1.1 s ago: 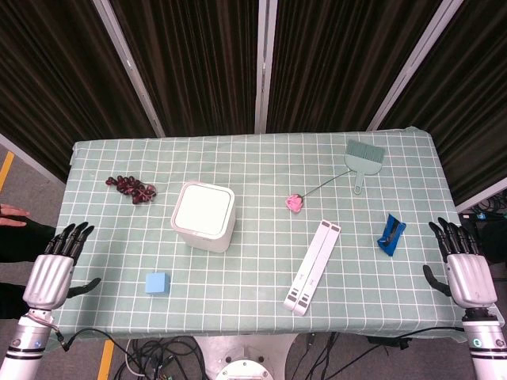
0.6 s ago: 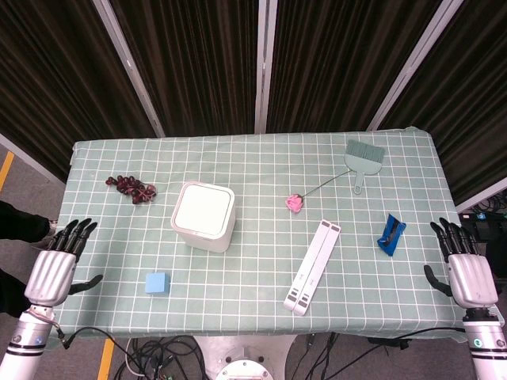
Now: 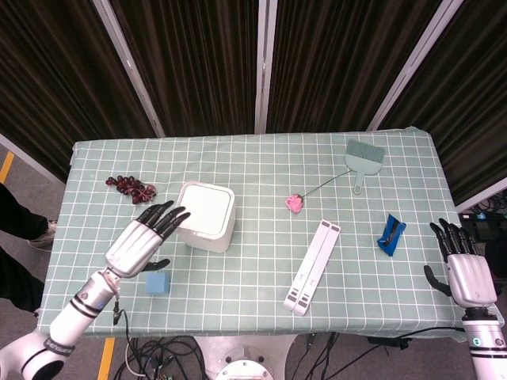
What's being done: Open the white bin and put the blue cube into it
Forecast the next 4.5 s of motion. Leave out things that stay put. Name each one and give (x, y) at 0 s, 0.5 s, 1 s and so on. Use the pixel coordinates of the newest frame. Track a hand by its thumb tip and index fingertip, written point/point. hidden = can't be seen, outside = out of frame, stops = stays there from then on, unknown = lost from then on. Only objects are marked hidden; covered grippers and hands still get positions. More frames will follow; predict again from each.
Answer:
blue cube: (157, 283) (157, 283) (157, 283) (157, 283) (157, 283) (156, 284) (151, 275) (156, 232) (206, 220) (209, 230)
left robot hand: (170, 260)/(190, 214) (186, 262)/(210, 218) (169, 263)/(189, 217) (131, 285)/(141, 234) (151, 308)/(166, 263) (157, 302)/(167, 269) (157, 287)/(160, 262) (161, 246)/(165, 218) (197, 233)/(206, 200) (158, 234)/(160, 180)

